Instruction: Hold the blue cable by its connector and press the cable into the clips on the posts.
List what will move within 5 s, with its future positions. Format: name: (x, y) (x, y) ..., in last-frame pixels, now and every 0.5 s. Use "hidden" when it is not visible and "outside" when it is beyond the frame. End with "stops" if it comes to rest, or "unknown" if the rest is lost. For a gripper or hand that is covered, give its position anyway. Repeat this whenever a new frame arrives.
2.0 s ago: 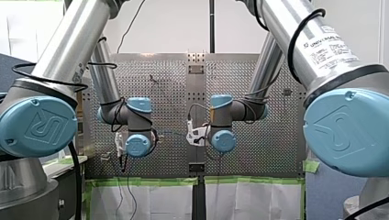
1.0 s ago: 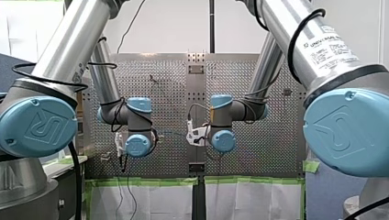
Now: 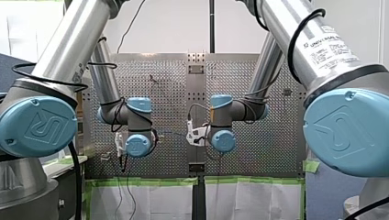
blue cable with connector: (137, 164) (137, 164) (137, 164) (137, 164) (137, 164) (137, 164) (137, 166) (134, 170) (132, 174) (132, 170) (132, 163)
robot's left gripper: (153, 134) (153, 134) (153, 134) (153, 134) (153, 134) (153, 134) (153, 134) (148, 140) (142, 149) (143, 144) (147, 135)
robot's right gripper: (207, 130) (207, 130) (207, 130) (207, 130) (207, 130) (207, 130) (208, 142) (208, 142) (208, 142) (204, 133) (195, 112)

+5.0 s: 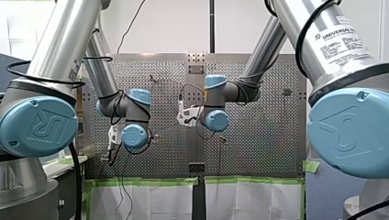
blue cable with connector: (132, 163) (132, 157) (131, 150) (130, 145) (125, 140) (122, 137) (121, 134) stops
robot's left gripper: (147, 135) (147, 126) (146, 108) (149, 102) (140, 94) (134, 91) (136, 81) (139, 66) (142, 68) (137, 69) (133, 65)
robot's right gripper: (195, 112) (191, 104) (188, 102) (184, 99) (184, 81) (182, 78) (182, 78) (182, 76) (180, 74) (181, 76) (182, 72)

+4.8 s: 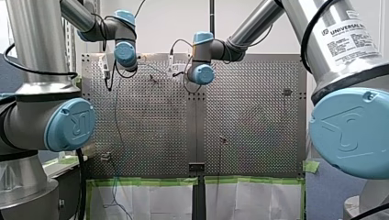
blue cable with connector: (123, 133) (124, 134) (125, 136) (125, 137) (125, 137) (128, 137) (129, 137) (128, 137) (131, 137) (128, 137) (123, 137)
robot's left gripper: (133, 65) (136, 70) (137, 76) (139, 75) (141, 73) (143, 73) (144, 71) (143, 72) (147, 78) (146, 76) (138, 76)

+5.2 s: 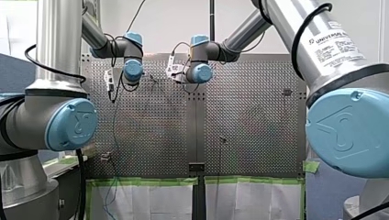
blue cable with connector: (121, 138) (122, 138) (124, 138) (125, 139) (126, 139) (127, 139) (128, 139) stops
robot's left gripper: (133, 80) (134, 83) (135, 85) (137, 86) (140, 81) stops
robot's right gripper: (178, 77) (177, 74) (177, 76) (179, 74) (177, 77) (179, 77) (178, 76) (181, 77) (185, 76) stops

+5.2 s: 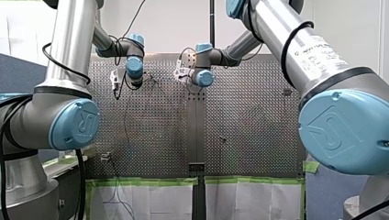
blue cable with connector: (131, 139) (132, 140) (135, 141) (138, 141) (139, 141) stops
robot's left gripper: (138, 82) (143, 86) (141, 87) (142, 74) (144, 71) (148, 72) (149, 73) (150, 73) (156, 74) (164, 75) (168, 73)
robot's right gripper: (187, 77) (185, 76) (185, 75) (185, 74) (186, 74) (187, 74) (187, 74) (190, 75) (197, 79) (201, 82) (201, 82)

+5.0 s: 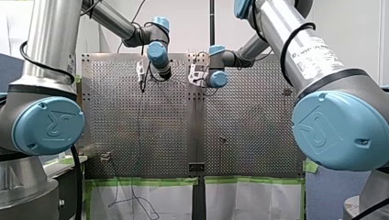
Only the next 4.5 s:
blue cable with connector: (141, 140) (141, 140) (141, 140) (141, 140) (141, 140) (141, 139) (141, 136) (142, 133) (143, 128) (145, 124)
robot's left gripper: (168, 73) (170, 76) (171, 78) (168, 78) (168, 77) (168, 77) (172, 74) (182, 86) (192, 100) (205, 101)
robot's right gripper: (201, 82) (201, 82) (201, 82) (202, 82) (201, 82) (201, 82) (206, 89) (213, 97) (220, 104) (226, 109)

